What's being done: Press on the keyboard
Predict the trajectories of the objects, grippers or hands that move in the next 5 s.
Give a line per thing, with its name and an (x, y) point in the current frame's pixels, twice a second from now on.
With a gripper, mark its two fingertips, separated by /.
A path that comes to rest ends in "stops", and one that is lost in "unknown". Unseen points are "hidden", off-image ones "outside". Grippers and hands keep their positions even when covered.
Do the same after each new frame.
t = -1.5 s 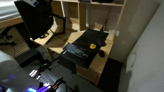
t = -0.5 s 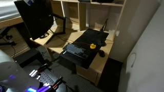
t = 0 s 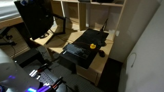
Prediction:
black robot gripper: (39, 12)/(45, 4) (43, 19)/(49, 12) (47, 25)/(53, 19) (51, 30)/(57, 26) (49, 22)/(58, 16) (49, 20)/(59, 13) (52, 21)/(64, 15) (53, 22)/(66, 17) (53, 22)/(66, 18) (55, 27)/(67, 25) (58, 34)/(69, 34)

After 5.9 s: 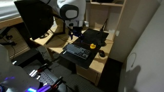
black robot gripper: (71, 40)/(80, 43) (78, 44)/(85, 48) (81, 49)/(87, 51) (83, 52)/(86, 53) (85, 54)/(86, 54) (84, 54)/(85, 55) (85, 55)/(86, 56) (85, 55)/(86, 55) stops

